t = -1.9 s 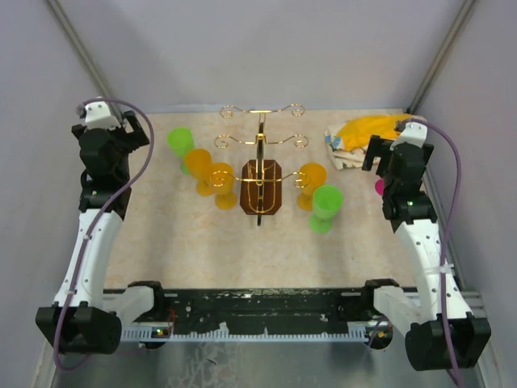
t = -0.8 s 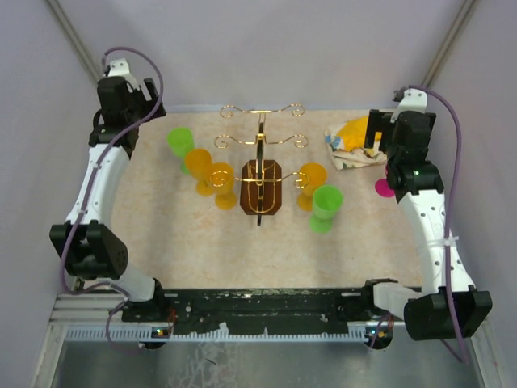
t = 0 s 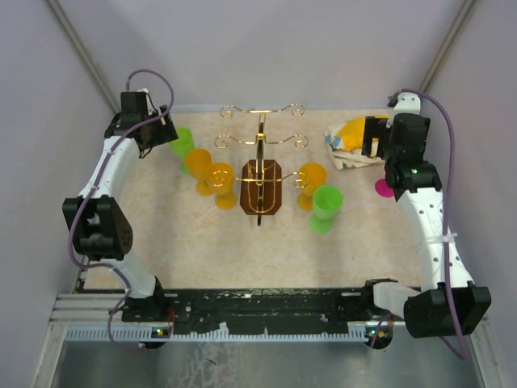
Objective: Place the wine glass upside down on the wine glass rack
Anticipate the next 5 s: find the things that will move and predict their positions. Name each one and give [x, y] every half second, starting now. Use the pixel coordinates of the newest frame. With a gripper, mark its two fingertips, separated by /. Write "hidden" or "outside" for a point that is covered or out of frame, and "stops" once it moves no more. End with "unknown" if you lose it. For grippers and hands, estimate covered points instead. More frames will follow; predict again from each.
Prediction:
green plastic wine glass: [183, 148] [183, 148] [182, 147] [164, 102] [195, 75] [228, 79] [250, 97] [261, 107] [263, 110] [260, 111] [266, 106]
robot's left gripper: [156, 143]/[176, 136] [161, 146]/[174, 142] [167, 144]/[167, 144] [147, 105]/[147, 105] [190, 76]/[190, 76] [214, 94]/[214, 94] [242, 113]/[242, 113] [250, 119]/[250, 119] [251, 122]/[251, 122] [248, 125]/[249, 125] [231, 122]/[258, 131]
robot's right gripper: [372, 139]/[407, 140] [372, 138]/[408, 138] [372, 138]/[408, 136] [348, 124]/[381, 125] [294, 100]/[319, 104] [271, 84]/[283, 93] [264, 73]/[271, 83] [256, 91]/[264, 100] [258, 94]/[260, 97] [259, 94]/[259, 95] [267, 88]/[267, 88]

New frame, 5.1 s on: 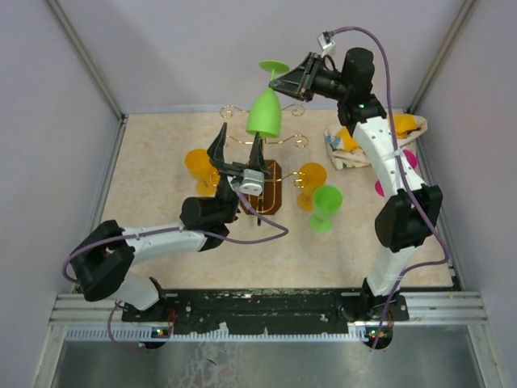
green plastic wine glass: [267, 105] [297, 88] [333, 109] [334, 137] [324, 131] [313, 138] [303, 142] [296, 138] [293, 134] [297, 131] [293, 139]
robot's left gripper: [229, 123]/[259, 132] [203, 100]/[241, 108] [196, 83]/[228, 94] [181, 86]/[210, 94] [182, 92]/[210, 99] [180, 93]/[208, 100] [178, 93]/[206, 100] stops
robot's right gripper: [270, 85]/[271, 85] [304, 57]/[305, 57] [344, 87]/[346, 87] [336, 122]/[338, 121] [327, 114]/[329, 113] [313, 125]/[314, 124] [305, 126]/[306, 125] [296, 125]/[298, 124] [294, 122]/[295, 121] [299, 118]/[300, 117] [294, 127]/[295, 126]

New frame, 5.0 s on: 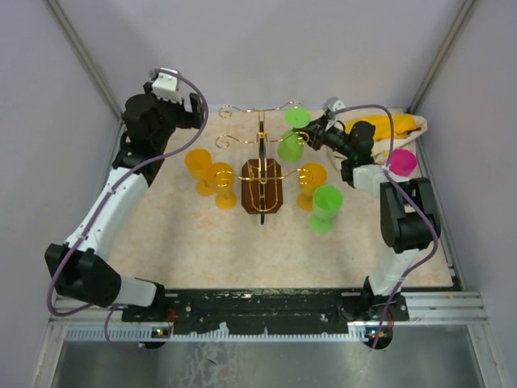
green plastic wine glass: [292, 140] [288, 137] [288, 130] [290, 132] [291, 130] [293, 133] stops
robot's right gripper: [294, 128]/[295, 126] [291, 125]/[292, 124] [290, 117]/[291, 115] [289, 118]/[290, 117] [292, 115]/[293, 114] [297, 119]/[298, 118] [297, 123]/[299, 121] [290, 126]/[295, 121] [296, 127]/[311, 114] [316, 126]/[339, 115] [344, 125]/[373, 120]

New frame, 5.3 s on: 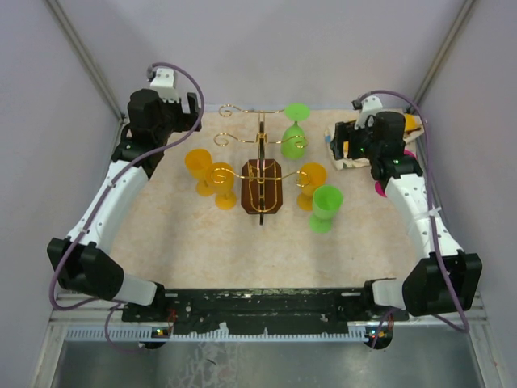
orange plastic wine glass: [310, 183] [310, 183] [310, 183] [315, 181] [321, 177] [349, 112] [298, 79] [260, 84] [231, 98] [222, 102] [218, 104]
robot's left gripper: [169, 108]/[198, 110] [168, 105]/[197, 106] [165, 108]/[195, 108] [164, 108]/[194, 107] [165, 103]/[195, 101] [177, 97]/[202, 87] [196, 108]/[215, 95] [199, 102]/[211, 87] [199, 92]/[208, 79] [201, 93]/[210, 81] [202, 97]/[212, 85]
robot's right gripper: [331, 144]/[353, 139] [323, 167]/[340, 163] [320, 170]/[329, 167] [325, 169]/[329, 167] [335, 165]/[335, 165] [366, 105]/[367, 105] [322, 69]/[323, 68] [265, 87]/[266, 87] [248, 98]/[248, 97] [231, 110]/[231, 109] [233, 105]/[233, 105]

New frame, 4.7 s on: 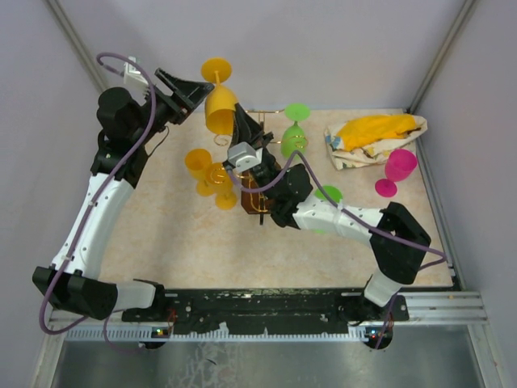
orange plastic wine glass: [220, 102] [217, 107] [214, 112] [214, 112] [216, 110] [221, 109] [223, 108] [221, 106] [221, 105] [217, 105] [194, 103]
robot's left gripper: [201, 97]/[211, 84] [204, 98]/[214, 86] [208, 98]/[217, 86] [212, 96]/[218, 88] [213, 91]/[216, 86] [218, 89]/[220, 87] [219, 88]/[222, 84] [219, 87]/[221, 84] [219, 80]/[219, 80] [219, 82]/[219, 82] [180, 77]/[180, 77]
robot's right gripper: [234, 104]/[234, 104] [230, 107]/[231, 107] [227, 116]/[228, 115] [229, 116]/[230, 115] [229, 116]/[229, 116] [239, 116]/[239, 116] [241, 115]/[241, 115] [238, 116]/[239, 116] [232, 124]/[236, 122] [230, 127]/[246, 117] [236, 133]/[263, 116]

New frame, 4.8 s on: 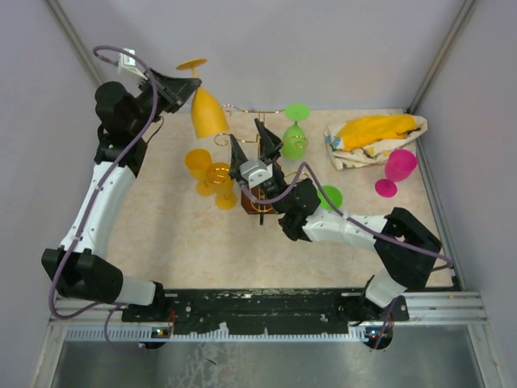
orange plastic wine glass: [205, 104] [171, 101] [174, 114] [184, 121] [202, 126] [217, 135] [224, 139] [228, 139] [229, 137] stops
robot's left gripper: [197, 79]/[197, 79] [161, 79]/[161, 79] [170, 93]/[170, 93] [182, 106]/[182, 106] [203, 112]/[203, 112] [217, 119]/[217, 119] [227, 123]/[227, 123] [232, 125]/[232, 125] [233, 123]/[233, 123] stops
robot's right gripper: [232, 133]/[254, 119] [250, 129]/[281, 112] [261, 126]/[293, 110] [268, 127]/[299, 111] [269, 127]/[300, 112] [269, 130]/[299, 114] [272, 130]/[302, 114] stops

